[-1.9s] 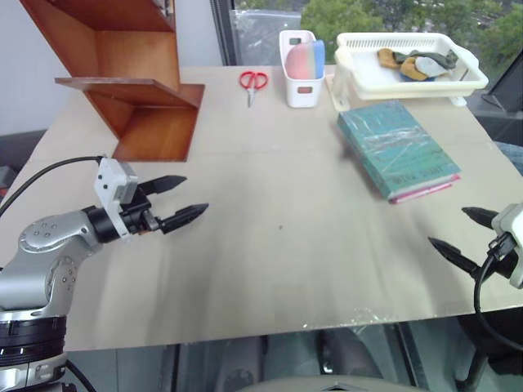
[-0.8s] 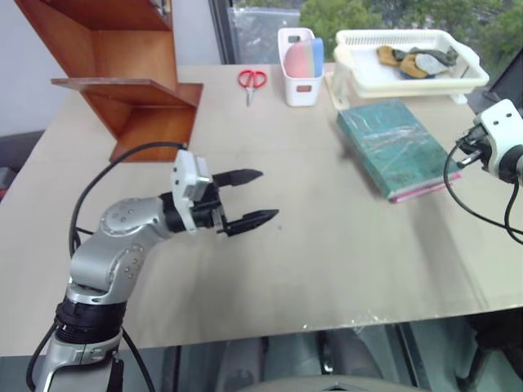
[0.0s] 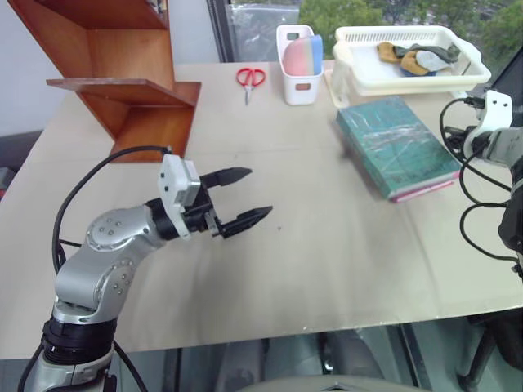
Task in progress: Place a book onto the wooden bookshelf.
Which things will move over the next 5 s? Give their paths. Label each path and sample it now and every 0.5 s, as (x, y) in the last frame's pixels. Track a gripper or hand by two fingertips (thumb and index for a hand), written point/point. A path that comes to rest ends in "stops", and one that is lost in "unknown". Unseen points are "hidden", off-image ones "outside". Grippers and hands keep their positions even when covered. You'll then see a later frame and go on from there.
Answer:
left gripper: (253, 170)/(273, 207) (250, 174)/(271, 210) (248, 175)/(269, 211) (251, 176)/(272, 212) (253, 174)/(273, 210) (255, 173)/(276, 210) (258, 173)/(279, 210) (262, 174)/(283, 211) stops
right gripper: (445, 132)/(445, 128) (431, 142)/(432, 138) (428, 145)/(430, 140) (438, 127)/(439, 124) (403, 146)/(403, 143) (405, 142)/(406, 139) (398, 135)/(399, 132) (383, 136)/(384, 133) (413, 137)/(414, 134) (454, 138)/(456, 134) (459, 146)/(461, 143)

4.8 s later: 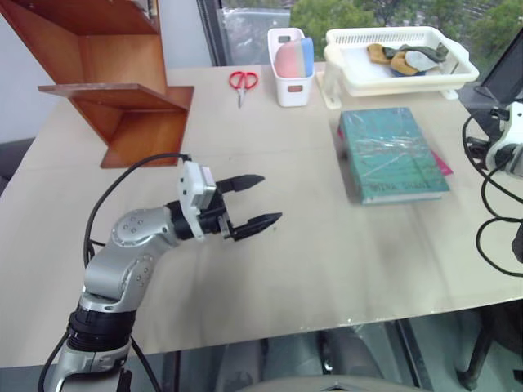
teal hardcover book: (393, 154) (393, 154) (390, 154) (382, 154) (379, 154) (368, 153) (355, 152) (341, 150) (342, 148) (319, 138) (317, 138)
pink book: (393, 158) (393, 158) (390, 157) (385, 157) (385, 157) (379, 156) (371, 156) (357, 159) (361, 159) (355, 156) (357, 156)
left gripper: (265, 178)/(283, 214) (262, 178)/(281, 213) (262, 176)/(282, 212) (264, 174)/(284, 210) (265, 178)/(284, 214) (259, 182)/(279, 218) (256, 183)/(275, 219) (259, 177)/(278, 213) (261, 178)/(280, 213) (258, 179)/(278, 213) (253, 181)/(274, 214)
right gripper: (467, 141)/(468, 138) (449, 154)/(450, 151) (437, 163)/(438, 159) (434, 164)/(435, 161) (429, 163)/(431, 159) (417, 160)/(418, 157) (403, 161)/(404, 158) (387, 176)/(388, 173) (381, 180)/(382, 177) (338, 151)/(339, 147) (314, 151)/(315, 148)

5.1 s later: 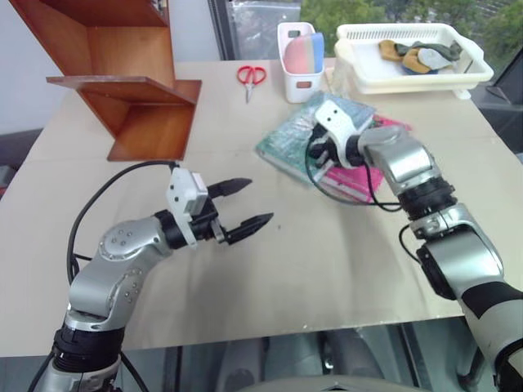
teal hardcover book: (317, 138) (323, 139) (330, 140) (342, 140) (349, 140) (344, 138) (360, 143) (366, 140) (359, 140) (360, 152) (357, 146)
pink book: (358, 156) (361, 158) (363, 159) (363, 160) (360, 159) (355, 158) (362, 160) (355, 158) (351, 158) (351, 165) (347, 161)
left gripper: (253, 180)/(274, 214) (252, 179)/(272, 213) (254, 176)/(275, 208) (245, 169)/(269, 196) (240, 164)/(265, 188) (240, 166)/(266, 189) (236, 169)/(262, 193) (242, 167)/(267, 191) (242, 166)/(267, 189) (241, 171)/(266, 194) (248, 167)/(272, 192)
right gripper: (309, 152)/(311, 149) (332, 154)/(333, 151) (352, 157)/(354, 154) (368, 156)/(370, 153) (368, 156)/(369, 153) (326, 132)/(328, 129) (343, 155)/(345, 152) (360, 122)/(361, 118) (341, 131)/(342, 127) (354, 158)/(355, 154) (354, 142)/(355, 139)
human hand: outside outside outside outside outside outside outside (480, 104)/(478, 109) (463, 98)/(463, 102) (467, 115)/(467, 120) (495, 148)/(488, 143)

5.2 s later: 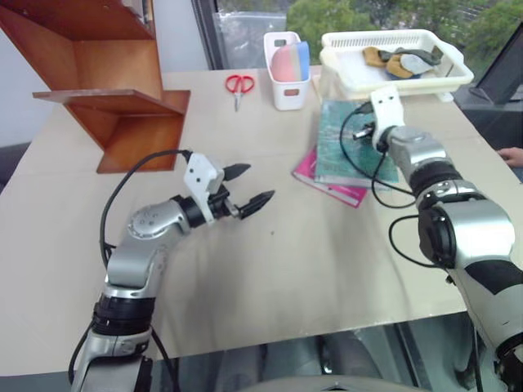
teal hardcover book: (356, 144) (361, 144) (356, 143) (356, 143) (349, 143) (340, 143) (332, 142) (339, 143) (344, 140) (353, 145) (349, 144)
left gripper: (251, 166)/(275, 191) (246, 169)/(271, 194) (244, 170)/(270, 194) (242, 170)/(268, 194) (242, 172)/(268, 196) (241, 172)/(267, 195) (240, 171)/(266, 196) (206, 180)/(233, 204) (208, 176)/(235, 200) (219, 169)/(244, 194) (227, 171)/(250, 199)
right gripper: (354, 136)/(355, 132) (378, 127)/(379, 123) (390, 122)/(391, 118) (388, 127)/(390, 123) (380, 134)/(381, 131) (374, 140)/(375, 137) (332, 115)/(333, 112) (275, 154)/(276, 150) (299, 172)/(301, 169) (320, 136)/(321, 132) (353, 119)/(354, 116)
human hand: (506, 162)/(497, 153) (514, 163)/(508, 158) (512, 162)/(505, 156) (512, 162)/(506, 156) (511, 161)/(504, 155) (511, 162)/(506, 156) (504, 158)/(499, 152) (512, 163)/(506, 158) (512, 166)/(507, 160) (516, 164)/(512, 155) (512, 163)/(508, 157)

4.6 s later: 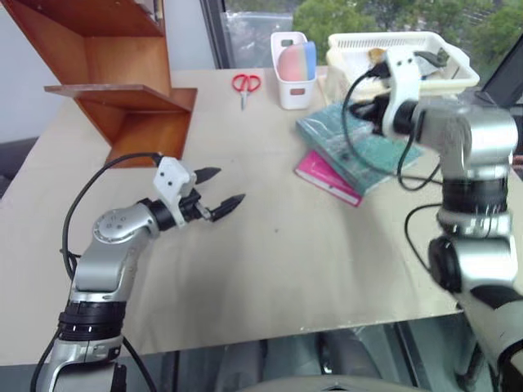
teal hardcover book: (359, 145) (346, 144) (334, 143) (329, 143) (329, 143) (337, 145) (343, 144) (347, 145) (351, 148) (353, 150) (346, 148)
pink book: (347, 160) (343, 159) (338, 158) (338, 158) (341, 158) (348, 160) (353, 160) (357, 159) (361, 158) stops
left gripper: (221, 169)/(245, 194) (229, 171)/(251, 200) (236, 174)/(257, 207) (237, 173)/(258, 206) (236, 165)/(254, 188) (267, 149)/(263, 156) (305, 147)/(294, 163) (325, 152)/(314, 167) (335, 153)/(325, 169) (336, 150)/(327, 167) (329, 147)/(322, 163)
right gripper: (348, 110)/(349, 107) (354, 121)/(355, 118) (360, 132)/(361, 129) (369, 134)/(370, 131) (373, 144)/(380, 134) (334, 202)/(363, 168) (333, 204)/(368, 178) (338, 201)/(377, 179) (342, 199)/(381, 177) (347, 201)/(387, 177) (356, 206)/(397, 181)
human hand: (516, 167)/(513, 159) (510, 163)/(506, 156) (504, 158)/(500, 152) (503, 157)/(498, 152) (508, 160)/(502, 154) (514, 168)/(509, 162) (520, 171)/(515, 166) (521, 171)/(518, 165) (521, 171)/(518, 166) outside (486, 126)/(483, 125)

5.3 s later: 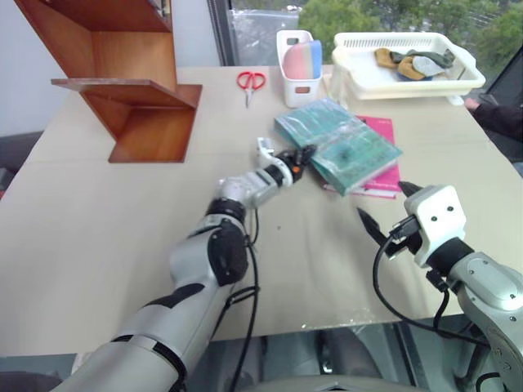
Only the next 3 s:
teal hardcover book: (337, 145) (299, 66) (222, 42) (187, 59) (152, 75) (145, 75) (135, 69)
left gripper: (316, 147)/(312, 161) (256, 73)/(251, 87) (188, 32)/(185, 53) (170, 49)/(168, 68) (152, 65)/(152, 84) (142, 65)/(142, 85) (102, 37)/(127, 89)
right gripper: (357, 207)/(399, 182) (348, 196)/(385, 169) (340, 177)/(376, 143) (329, 155)/(366, 114) (318, 132)/(355, 85) (314, 103)/(353, 57) (318, 115)/(354, 71)
human hand: (467, 101)/(466, 106) (510, 121)/(507, 126) outside outside outside outside outside

